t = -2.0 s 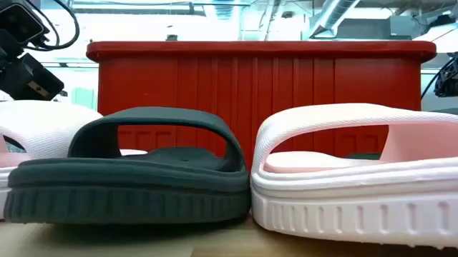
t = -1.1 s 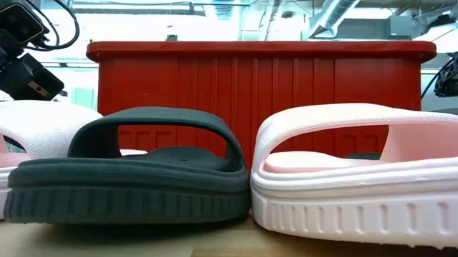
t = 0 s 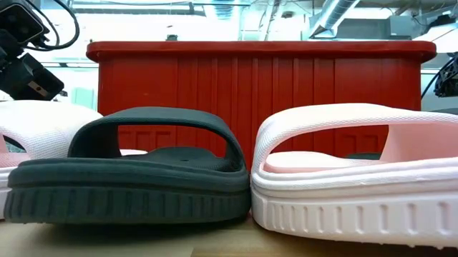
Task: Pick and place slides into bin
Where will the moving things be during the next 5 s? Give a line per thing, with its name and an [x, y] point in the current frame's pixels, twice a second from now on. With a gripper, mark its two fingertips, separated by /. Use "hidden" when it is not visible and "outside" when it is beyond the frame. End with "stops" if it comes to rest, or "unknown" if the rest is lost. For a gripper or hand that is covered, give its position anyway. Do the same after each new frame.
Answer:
robot's left gripper: [23, 77]/outside [23, 77]/outside [41, 77]/[17, 64] [28, 68]/[6, 47] outside outside outside outside [15, 24]/outside [118, 76]/[105, 71] [90, 86]/[68, 80]

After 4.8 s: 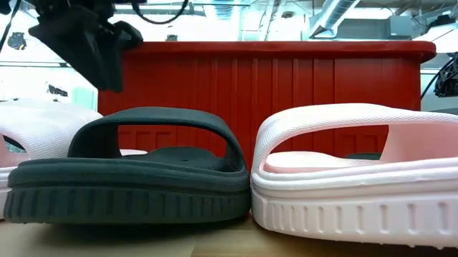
robot's left gripper: [118, 92]/[104, 90] [38, 69]/outside outside outside [27, 57]/outside outside outside outside outside outside outside

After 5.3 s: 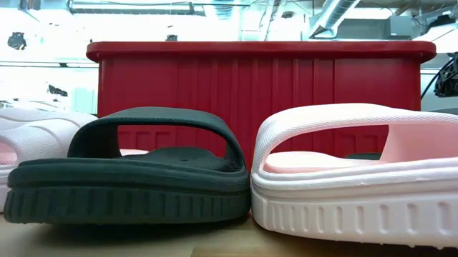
pink slide sandal: [41, 158] [41, 157] [36, 154] [27, 137] [20, 116] [16, 102] [37, 76] [82, 25] hidden hidden hidden

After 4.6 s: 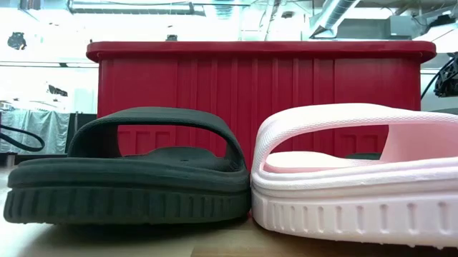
pink slide sandal: hidden [216, 1] [195, 4] [182, 9] [199, 18] [217, 46] hidden hidden hidden hidden hidden
robot's left gripper: outside outside outside outside outside [211, 23]/[211, 23] [221, 53]/[221, 53] [227, 71]/[227, 71] [225, 75]/[225, 75] [231, 90]/[231, 90] [228, 95]/[228, 95]

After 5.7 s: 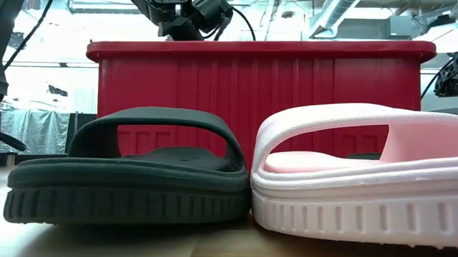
robot's left gripper: [225, 100]/[225, 100] [225, 105]/[225, 105] [228, 106]/[228, 106] [230, 107]/[230, 107] [229, 108]/[229, 108] [230, 107]/[229, 109] [227, 103]/[226, 107] [228, 63]/[227, 67] outside outside outside

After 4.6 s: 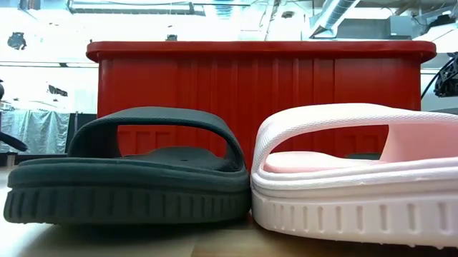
robot's right gripper: outside outside outside outside outside outside outside [338, 39]/[340, 68] [304, 98]/[319, 119] [305, 117]/[321, 133] [304, 137]/[323, 151]

